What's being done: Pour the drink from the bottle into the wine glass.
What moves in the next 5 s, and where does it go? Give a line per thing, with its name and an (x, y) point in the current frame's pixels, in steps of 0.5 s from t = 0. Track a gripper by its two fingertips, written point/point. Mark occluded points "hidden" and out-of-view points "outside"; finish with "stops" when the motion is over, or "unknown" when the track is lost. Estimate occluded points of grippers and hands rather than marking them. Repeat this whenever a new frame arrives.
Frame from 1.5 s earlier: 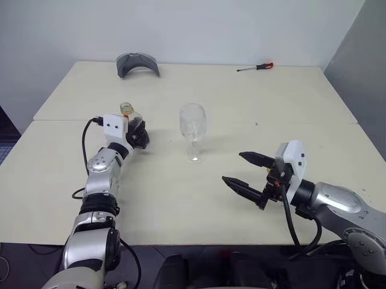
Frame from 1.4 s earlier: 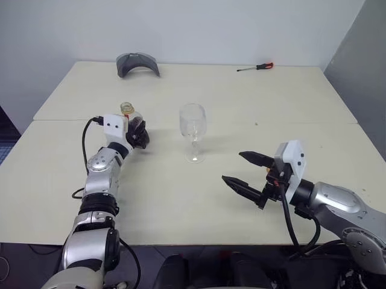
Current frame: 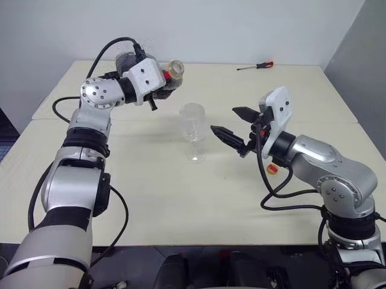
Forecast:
plastic drink bottle: (162, 82) (162, 82) (160, 85) (159, 84) (161, 85) (160, 83) (158, 81) (158, 78) (158, 77) stops
left gripper: (154, 70)/(176, 88) (160, 70)/(173, 91) (165, 76)/(168, 95) (168, 75)/(166, 94) (173, 78)/(164, 95) (176, 78)/(162, 94) (177, 77)/(161, 93) (176, 73)/(161, 90) (176, 71)/(160, 88) (175, 70)/(160, 87) (175, 68)/(159, 85)
right gripper: (210, 126)/(232, 109) (209, 123)/(230, 105) (206, 122)/(228, 104) (205, 122)/(227, 104) (204, 122)/(226, 104) (202, 123)/(223, 105) (201, 124)/(222, 105) stops

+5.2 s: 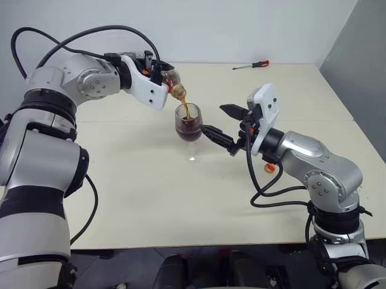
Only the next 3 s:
plastic drink bottle: (156, 73) (157, 74) (158, 75) (143, 95) (130, 120) (128, 124) (127, 129)
left gripper: (174, 67)/(159, 85) (167, 66)/(163, 86) (157, 64)/(169, 87) (134, 87)/(155, 96) (118, 114)/(141, 114) (113, 118)/(143, 118) (108, 122)/(146, 123)
right gripper: (199, 125)/(220, 107) (198, 127)/(219, 107) (198, 128)/(218, 108) (202, 148)/(219, 125) (206, 164)/(222, 138) stops

